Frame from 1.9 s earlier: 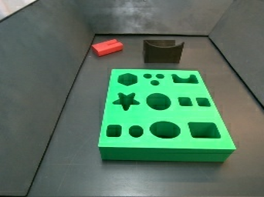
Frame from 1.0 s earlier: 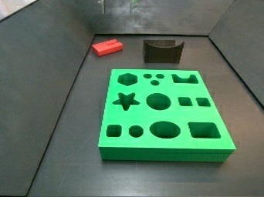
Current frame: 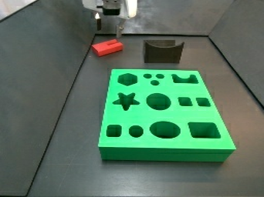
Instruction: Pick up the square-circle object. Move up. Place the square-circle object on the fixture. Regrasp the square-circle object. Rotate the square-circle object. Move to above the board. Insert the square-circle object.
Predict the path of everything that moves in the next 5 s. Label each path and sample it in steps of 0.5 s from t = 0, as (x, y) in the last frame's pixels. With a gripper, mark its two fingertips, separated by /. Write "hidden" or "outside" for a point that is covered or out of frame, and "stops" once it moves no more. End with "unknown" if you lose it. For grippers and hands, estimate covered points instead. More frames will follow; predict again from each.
red square-circle two-pronged block: (107, 48) (107, 48) (107, 48) (108, 48) (108, 47) (108, 45) (109, 36) (108, 23) (107, 8) (106, 1) (118, 3)
gripper: (119, 37)/(101, 31) (117, 43)/(102, 37) (116, 54)/(102, 46) (111, 52)/(105, 49) (113, 52)/(106, 48) (112, 50)/(106, 47) (113, 40)/(106, 37) (113, 28)/(106, 25) (112, 13)/(105, 11) (113, 1)/outside (127, 5)/(116, 5)

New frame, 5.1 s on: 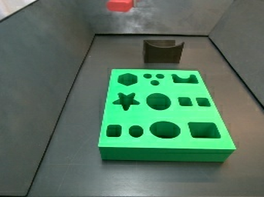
red square-circle two-pronged block: (120, 4) (136, 7) (151, 3) (162, 0) (168, 2) (167, 13) (165, 35) (164, 48) stops
gripper: (130, 6)/(118, 5) (144, 9)/(132, 9) (158, 7)/(146, 8) (170, 5)/(157, 6) (175, 5)/(162, 6) (173, 17)/(161, 18) (171, 41)/(160, 40) (177, 48)/(153, 48) (181, 33)/(155, 32) (185, 15)/(158, 14) (190, 2)/outside

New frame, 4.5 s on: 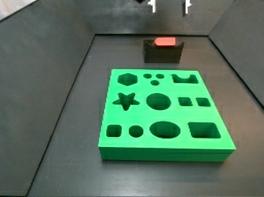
gripper: (185, 15)/(158, 14) (190, 2)/outside (189, 2)/outside (188, 1)/outside outside outside outside (179, 11)/(152, 10) (175, 30)/(150, 30) (174, 43)/(150, 43) (174, 43)/(151, 44)

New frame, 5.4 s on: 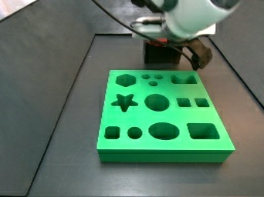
red square-circle two-pronged block: (159, 43) hidden hidden hidden hidden (122, 0) (118, 0) (116, 0) stops
gripper: (165, 40)/(154, 40) (155, 23)/(143, 23) (142, 0)/(130, 1) outside outside outside outside outside outside outside outside

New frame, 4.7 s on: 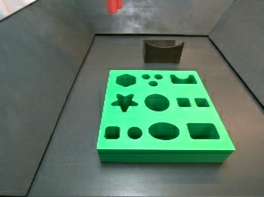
red square-circle two-pronged block: (114, 0) (115, 0) (115, 0) (116, 0) (115, 2) (115, 15) (116, 32) (117, 42) stops
gripper: outside outside outside outside outside (110, 13)/(123, 13) (111, 31)/(123, 32) (113, 43)/(124, 43) (106, 42)/(131, 42) (105, 27)/(131, 27) (103, 21)/(130, 19)

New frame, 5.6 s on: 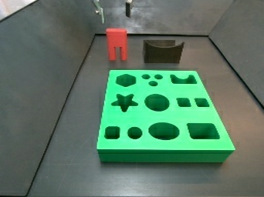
gripper: (105, 23)/(128, 17) (108, 24)/(125, 17) (112, 25)/(121, 16) (117, 25)/(116, 16) (122, 24)/(112, 16) (126, 23)/(108, 17) (129, 22)/(105, 18) (130, 21)/(104, 20) (130, 26)/(103, 25) (129, 42)/(105, 41) (125, 40)/(114, 41)

